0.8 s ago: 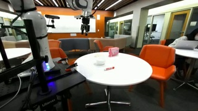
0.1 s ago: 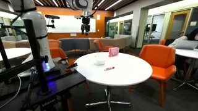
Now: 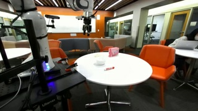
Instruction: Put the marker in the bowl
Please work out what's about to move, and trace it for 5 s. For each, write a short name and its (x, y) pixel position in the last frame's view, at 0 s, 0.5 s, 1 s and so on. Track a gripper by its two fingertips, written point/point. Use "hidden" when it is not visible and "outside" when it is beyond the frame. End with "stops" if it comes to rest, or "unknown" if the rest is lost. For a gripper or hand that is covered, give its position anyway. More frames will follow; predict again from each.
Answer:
red and white marker: (109, 69) (109, 69) (109, 69) (109, 69) (109, 69) (110, 67) (110, 63) (104, 58) (100, 57) (101, 59) (101, 60)
gripper: (89, 36)/(85, 35) (102, 45)/(98, 44) (109, 58)/(105, 56) (114, 66)/(109, 64) (114, 69)/(110, 68) (114, 69)/(113, 68) (116, 59)/(115, 59) (108, 52)/(107, 52) (104, 56)/(103, 56) (104, 58)/(102, 57) (104, 55)/(102, 53)

